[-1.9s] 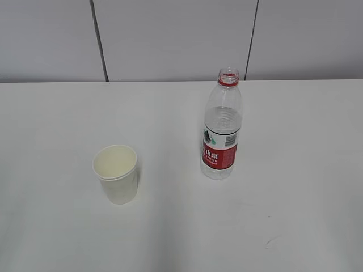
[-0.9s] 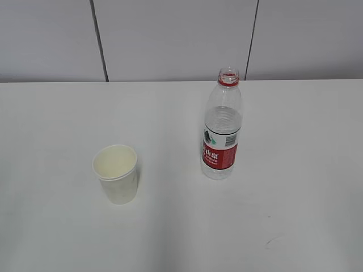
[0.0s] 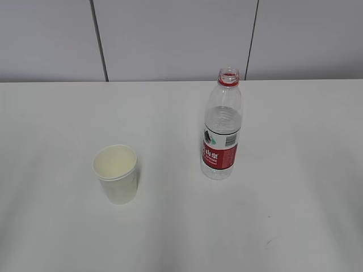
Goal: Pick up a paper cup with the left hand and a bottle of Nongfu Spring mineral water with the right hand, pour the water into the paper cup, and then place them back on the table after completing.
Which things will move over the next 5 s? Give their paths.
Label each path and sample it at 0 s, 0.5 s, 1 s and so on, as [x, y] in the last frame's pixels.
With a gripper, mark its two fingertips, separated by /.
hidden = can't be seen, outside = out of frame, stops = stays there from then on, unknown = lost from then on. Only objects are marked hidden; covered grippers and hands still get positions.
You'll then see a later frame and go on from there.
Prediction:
robot's left gripper: outside outside outside [1, 126]/[33, 132] [43, 158]/[70, 167] [75, 170]/[98, 183] [96, 177]/[116, 192] [100, 184]/[122, 200] [112, 173]/[133, 189] [114, 176]/[131, 189] [115, 176]/[130, 188]
robot's right gripper: outside outside outside [341, 112]/outside [328, 118]/outside [319, 121]/[356, 107] [319, 120]/[356, 107] [319, 120]/[356, 107] [319, 120]/[356, 107] [310, 117]/[346, 103] [263, 129]/[291, 113]

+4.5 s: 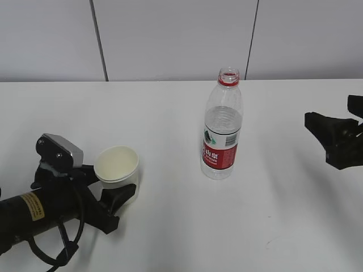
white paper cup: [118, 175] [118, 175] [119, 175] [119, 175] [119, 175] [119, 175] [119, 175] [125, 165] [135, 170] [137, 173] [137, 173]
clear water bottle with red label: [222, 128] [222, 128] [222, 128] [222, 127] [221, 126] [222, 125] [225, 122] [215, 114] [194, 104] [172, 101] [165, 96]
robot's left gripper: [114, 176]/[131, 189] [115, 176]/[130, 188] [115, 176]/[130, 188] [115, 176]/[130, 188] [115, 176]/[130, 188] [115, 176]/[130, 188] [115, 176]/[131, 189] [122, 164]/[137, 178] [131, 168]/[145, 182] [134, 172]/[147, 187] [133, 173]/[146, 188]
robot's right gripper: [311, 117]/[347, 103] [265, 128]/[293, 112] [239, 147]/[262, 134] [224, 149]/[247, 135] [212, 147]/[233, 132] [210, 140]/[228, 126] [215, 134]/[231, 123] [208, 131]/[221, 118] [192, 113]/[201, 95] [171, 113]/[174, 91] [173, 100]/[173, 77]

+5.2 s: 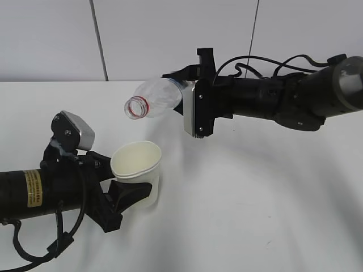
white paper cup: [137, 173] [138, 172] [139, 172] [139, 167] [139, 157] [137, 150] [133, 146] [129, 142] [131, 145] [132, 148] [133, 148]
clear water bottle with red label: [164, 94] [163, 82] [159, 71] [162, 64] [166, 57] [167, 56] [166, 60] [165, 64] stops
robot's left gripper: [133, 173]/[146, 188] [135, 172]/[148, 187] [136, 171]/[149, 187] [137, 172]/[149, 188] [133, 163]/[147, 176] [132, 156]/[145, 171] [125, 136]/[139, 151] [127, 140]/[141, 155] [130, 147]/[143, 162] stops
robot's right gripper: [171, 94]/[171, 71] [172, 81]/[171, 59] [170, 67]/[170, 45] [180, 54]/[183, 31] [181, 53]/[184, 30] [181, 53]/[184, 31] [181, 58]/[184, 36] [178, 60]/[181, 38] [178, 61]/[179, 39] stops

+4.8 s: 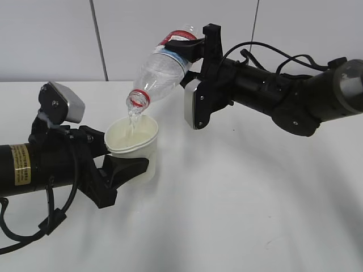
white paper cup: [133, 148] [133, 148] [129, 142] [123, 143] [119, 146] [123, 154] [125, 165] [124, 164] stops
clear water bottle with red label: [166, 67] [163, 66] [184, 68] [203, 76] [220, 85] [226, 102] [224, 110] stops
robot's left gripper: [130, 148]/[144, 163] [131, 148]/[144, 163] [127, 142]/[141, 156] [111, 133]/[125, 145] [118, 150]/[132, 162] [122, 152]/[135, 165] [123, 167]/[136, 180] [123, 166]/[136, 179] [120, 164]/[133, 175] [120, 164]/[133, 175] [114, 162]/[133, 177]
robot's right gripper: [177, 62]/[177, 41] [176, 62]/[178, 40] [186, 74]/[198, 54] [198, 80]/[215, 67] [215, 100]/[233, 91] [216, 116]/[233, 108] [214, 122]/[231, 114] [214, 122]/[231, 115] [216, 121]/[233, 114] [215, 121]/[235, 114] [213, 124]/[237, 115]

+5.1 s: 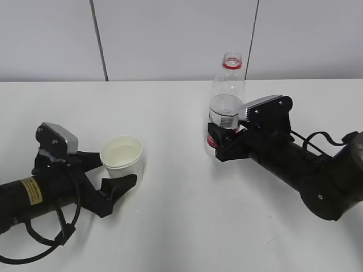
robot's left gripper: [113, 164]/[132, 179] [94, 182]/[115, 198] [54, 172]/[82, 180] [25, 160]/[57, 164] [28, 147]/[59, 150] [38, 141]/[67, 144] [24, 143]/[52, 149] [3, 157]/[32, 165] outside/[6, 159] outside outside
robot's right gripper: [215, 125]/[239, 116] [228, 142]/[254, 132] [252, 149]/[280, 144] [268, 135]/[299, 132] [282, 130]/[312, 130] [275, 128]/[305, 129] [286, 140]/[315, 138] [307, 161]/[338, 155] [331, 170]/outside outside outside

